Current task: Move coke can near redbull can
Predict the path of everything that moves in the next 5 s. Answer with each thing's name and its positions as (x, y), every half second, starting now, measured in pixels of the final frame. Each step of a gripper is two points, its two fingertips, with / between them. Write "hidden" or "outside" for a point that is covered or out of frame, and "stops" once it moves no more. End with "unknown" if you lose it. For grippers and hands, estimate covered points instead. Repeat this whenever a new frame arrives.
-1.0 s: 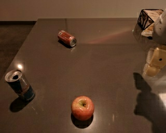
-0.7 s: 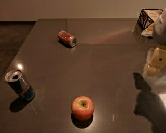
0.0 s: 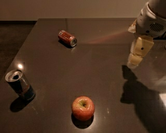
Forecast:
robot gripper: (131, 67)/(129, 30) (115, 60)/(118, 30) (99, 54)/(107, 29) (86, 49)/(98, 29) (78, 48)/(93, 30) (72, 48)/(89, 30) (68, 47)/(86, 31) (65, 47)/(83, 31) (61, 48)/(81, 33) (61, 48)/(79, 34) (64, 47)/(75, 37)

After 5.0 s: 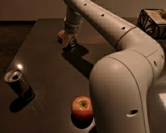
red coke can: (67, 38) (67, 39) (68, 39) (68, 44) (67, 49) (66, 52) (62, 57) (54, 62) (45, 68) (41, 72) (38, 76)
robot gripper: (64, 47)/(75, 37) (67, 46)/(74, 38) (70, 45)/(75, 38) (72, 51)/(77, 42) (73, 56)/(76, 46) (73, 59)/(76, 49) (69, 64)/(72, 53) (63, 70)/(65, 59) (55, 75)/(56, 64) (52, 80)/(53, 68) (49, 83)/(50, 71)

